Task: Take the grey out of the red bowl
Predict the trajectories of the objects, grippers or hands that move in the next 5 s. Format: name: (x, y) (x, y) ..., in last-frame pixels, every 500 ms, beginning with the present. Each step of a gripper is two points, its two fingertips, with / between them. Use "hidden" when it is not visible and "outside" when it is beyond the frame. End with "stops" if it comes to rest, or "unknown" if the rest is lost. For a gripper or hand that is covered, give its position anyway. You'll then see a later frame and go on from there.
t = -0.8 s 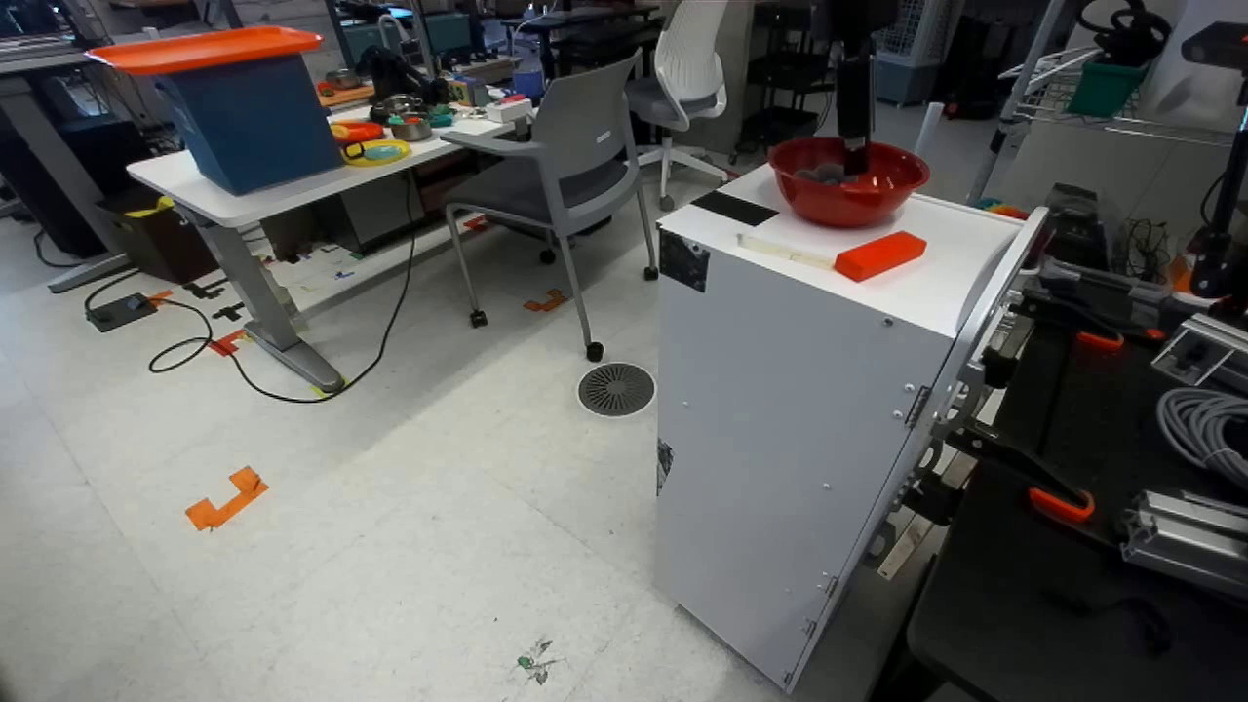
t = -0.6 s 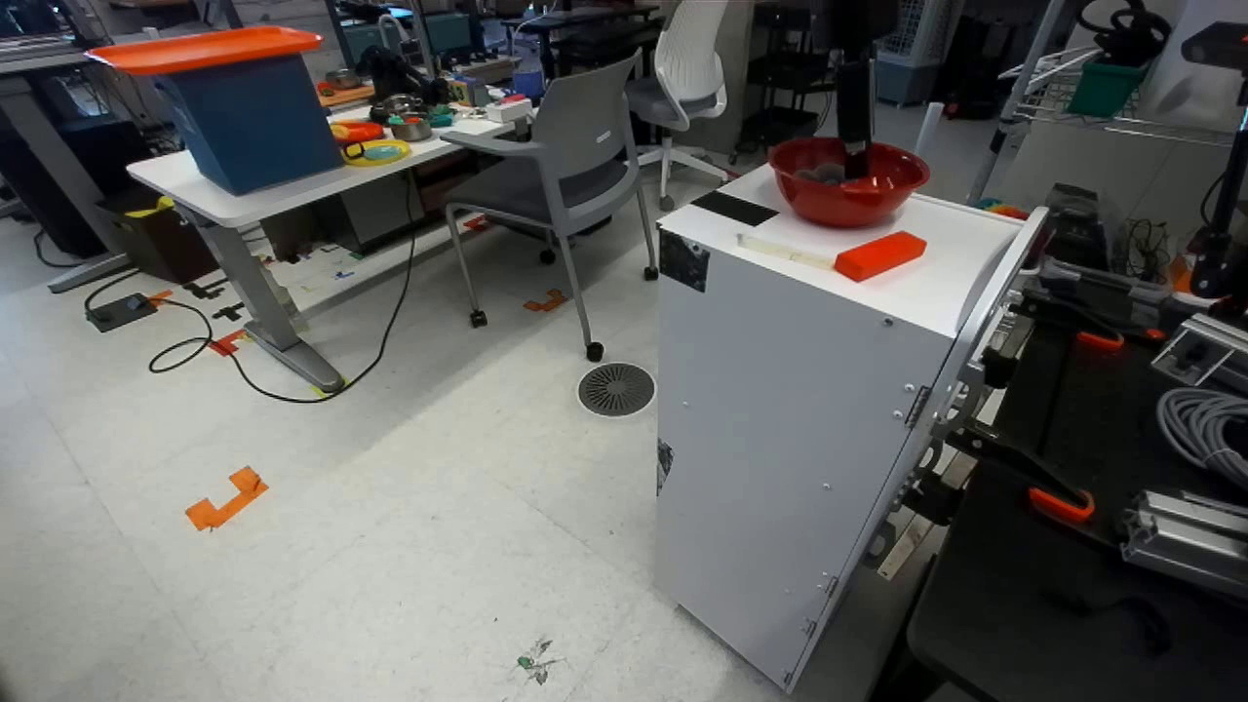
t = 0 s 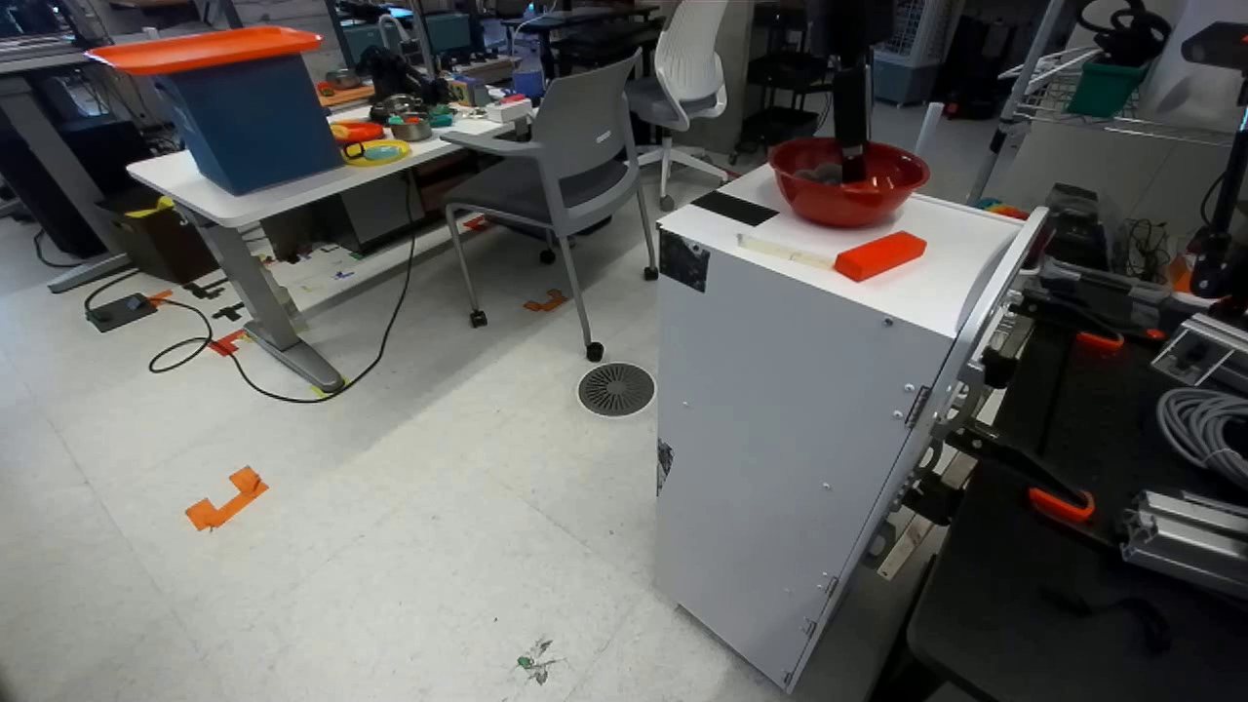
grey plush toy: (829, 177) (829, 177) (831, 175) (826, 172) (812, 157) (803, 125) (832, 77) (895, 40) (958, 29) (993, 36) (1006, 29)
black robot gripper: (854, 187)/(854, 168) (852, 187)/(852, 170) (852, 181)/(850, 172) (847, 176)/(845, 168) (837, 156)/(835, 148) (836, 119)/(832, 112) (869, 72)/(865, 64) (932, 36)/(927, 30) (995, 26)/(989, 20) (1030, 37)/(1024, 30) (1043, 31)/(1037, 23)

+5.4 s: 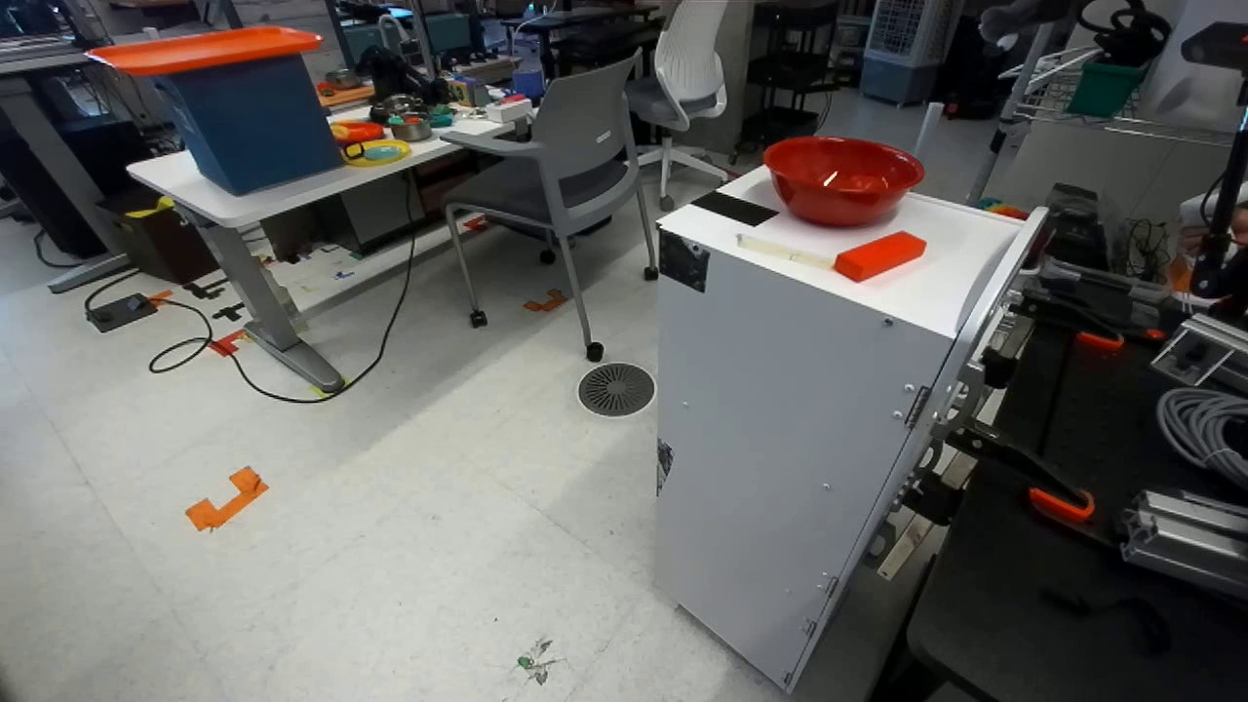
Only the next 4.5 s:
grey plush toy: (1012, 18) (1010, 13) (977, 8) hidden hidden hidden hidden hidden hidden hidden
black robot gripper: (1051, 18)/(1045, 12) (1049, 13)/(1043, 7) (1016, 6)/(1010, 0) outside outside outside outside outside outside outside

